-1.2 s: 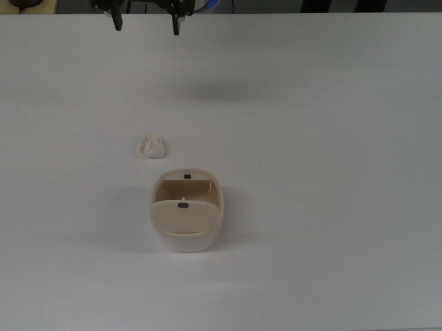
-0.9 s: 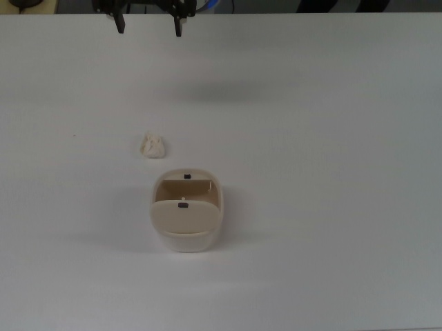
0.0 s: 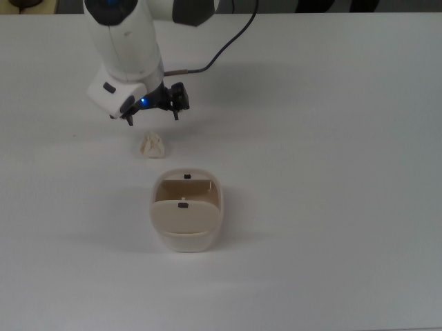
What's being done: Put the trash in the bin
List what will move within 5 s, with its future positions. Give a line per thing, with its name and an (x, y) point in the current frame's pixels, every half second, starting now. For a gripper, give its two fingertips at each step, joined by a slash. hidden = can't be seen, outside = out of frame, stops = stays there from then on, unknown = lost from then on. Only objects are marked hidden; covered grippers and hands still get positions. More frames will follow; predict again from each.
crumpled white paper: (153, 146) (153, 146) (151, 151) (149, 160) (169, 185) (187, 202) stops
gripper: (134, 122)/(176, 117) (136, 147)/(174, 143) (143, 153)/(161, 151) (132, 153)/(152, 151) (159, 193)/(182, 191) (156, 178)/(202, 177) (148, 96)/(198, 97) (140, 40)/(192, 44) (132, 27)/(185, 32) (129, 30)/(182, 35) (129, 30)/(182, 35)

